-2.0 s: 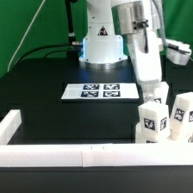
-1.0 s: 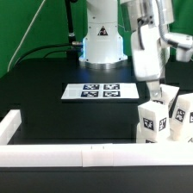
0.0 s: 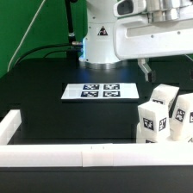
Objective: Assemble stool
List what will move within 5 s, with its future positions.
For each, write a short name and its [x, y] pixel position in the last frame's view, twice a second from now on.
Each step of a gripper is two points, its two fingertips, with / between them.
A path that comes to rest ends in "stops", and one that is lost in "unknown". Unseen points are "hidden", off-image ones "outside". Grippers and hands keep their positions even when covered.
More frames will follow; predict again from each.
white tagged stool leg: [162, 103] [162, 103] [162, 103] [162, 103] [161, 103] [161, 104] [161, 105] [163, 106] [170, 106] [176, 106] [176, 106]
white tagged stool leg: [154, 122] [154, 122] [154, 122] [154, 122] [154, 122] [153, 122] [150, 120] [145, 117] [146, 112] [148, 109] [148, 109]
white tagged stool leg: [185, 116] [185, 116] [185, 116] [185, 116] [185, 116] [186, 117] [186, 120] [185, 124] [178, 124] [173, 125] [172, 125]
gripper: [154, 80]/[189, 79] [151, 84]/[188, 81] [152, 89]/[184, 83] [148, 92]/[172, 86] [151, 92]/[168, 89] [151, 91]/[169, 90] [147, 91]/[166, 92] [153, 89]/[166, 92] [167, 89]/[174, 92] [177, 89]/[178, 93] [170, 79]/[189, 87]

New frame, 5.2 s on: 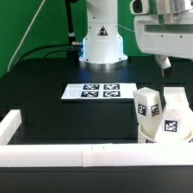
white tagged stool leg: [176, 106] [176, 106] [176, 106] [176, 106] [176, 106] [177, 107] [178, 107] [179, 109] [180, 110] [182, 111] [184, 113]
white tagged stool leg: [148, 109] [148, 109] [148, 109] [148, 109] [148, 109] [148, 109] [147, 108] [147, 108] [147, 107] [150, 106] [159, 105]
white tagged stool leg: [172, 125] [172, 125] [172, 125] [172, 125] [172, 125] [173, 125] [168, 124] [162, 124] [159, 124] [159, 123] [158, 122]
round white stool seat: [167, 136] [167, 136] [167, 136] [167, 136] [167, 136] [167, 136] [164, 136] [162, 135] [160, 135] [162, 135] [165, 136]
gripper: [171, 78]/outside [163, 80]/outside [166, 87]/outside [173, 89]/[191, 81] [178, 96]/[182, 87] [182, 102]/[184, 93] [182, 102]/[187, 94] [181, 98]/[190, 96] [174, 98]/[191, 98] [174, 99]/outside [177, 99]/outside

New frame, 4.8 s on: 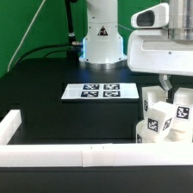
white tagged stool leg: [183, 112] [185, 115] [187, 117] [188, 118] [188, 118] [188, 118] [188, 118] [188, 118] [188, 118] [186, 119] [181, 122]
white tagged stool leg: [154, 106] [166, 104] [165, 105] [165, 106] [165, 106] [165, 106] [165, 106] [165, 106] [165, 106] [168, 106] [171, 106]
white tagged stool leg: [159, 123] [156, 121] [154, 121] [154, 121] [154, 121] [154, 121] [154, 121] [154, 121] [154, 121] [153, 119] [147, 117]
gripper: [175, 99]/outside [184, 100]/outside [184, 101]/[191, 106] [189, 85]/outside [182, 88]/outside [184, 91]/outside [188, 96]/outside [186, 100]/outside [188, 114]/outside [187, 111]/outside [177, 115]/[191, 112]

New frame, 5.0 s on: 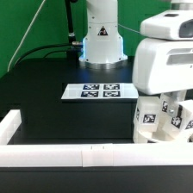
white tagged stool leg: [181, 122] [181, 125] [176, 124] [160, 122] [152, 120] [148, 118] stops
white tagged stool leg: [171, 106] [177, 106] [180, 107] [185, 114] [187, 118] [186, 118] stops
white tagged stool leg: [147, 117] [150, 116] [149, 115] [151, 111] [155, 109] [157, 109] stops
round white stool seat: [162, 135] [166, 136] stops
gripper: [177, 115]/[191, 112] [172, 117]/[191, 117] [166, 116]/[188, 118] [153, 113]/[167, 119] [150, 110]/[158, 117] [147, 107]/[157, 118] [147, 89]/[173, 95] [147, 89]/[178, 94] [131, 91]/[160, 95] [140, 93]/[169, 98] [144, 91]/[166, 98]

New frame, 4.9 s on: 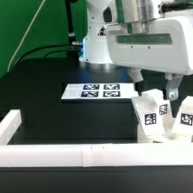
white tagged stool leg: [148, 118] [148, 118] [148, 118] [150, 118] [150, 118] [148, 117] [147, 115] [143, 111] [141, 110] stops
white tagged stool leg: [186, 118] [186, 118] [186, 118] [187, 118] [187, 118] [186, 120] [185, 120] [181, 120] [179, 119] stops
white tagged stool leg: [157, 109] [157, 109] [157, 109] [157, 109] [160, 109] [163, 109] [166, 108] [164, 107] [162, 107] stops
round white stool seat: [166, 136] [166, 136] [166, 136] [166, 136] [167, 136] [167, 136] [166, 136] [164, 135] [162, 134] stops
gripper: [142, 92]/[168, 98] [142, 93]/[160, 100] [140, 100]/[157, 109] [143, 105]/[150, 110] [147, 104]/[147, 110] [147, 102]/[137, 108] [147, 101]/[137, 107] [154, 84]/[145, 93] [147, 85]/[160, 90] [140, 88]/[166, 91] [126, 89]/[165, 87]

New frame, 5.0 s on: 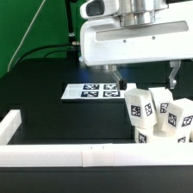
white tagged stool leg: [141, 110] [141, 110] [142, 109] [143, 108] [140, 107] [138, 106] [139, 108] [139, 110] [142, 111] [149, 111] [155, 111]
white tagged stool leg: [179, 119] [179, 119] [179, 118] [179, 117] [171, 117] [167, 118] [167, 119] [167, 122] [169, 123] [175, 123] [182, 123]
white tagged stool leg: [162, 107] [162, 107] [162, 106] [163, 104] [161, 103] [161, 102] [162, 103] [163, 104] [165, 104] [171, 103] [177, 102]
round white stool seat: [162, 134] [162, 134] [163, 133] [163, 132] [157, 131] [154, 131] [155, 132] [155, 134] [157, 135] [161, 134] [164, 133]
gripper: [126, 89]/[165, 87] [121, 96]/[159, 93] [120, 101]/[156, 98] [122, 105]/[156, 101] [123, 105]/[154, 102] [129, 103]/[147, 103] [130, 105]/[146, 108] [129, 107]/[139, 111] [136, 107]/[138, 112] [147, 109]/[137, 112] [162, 106]/[149, 107]

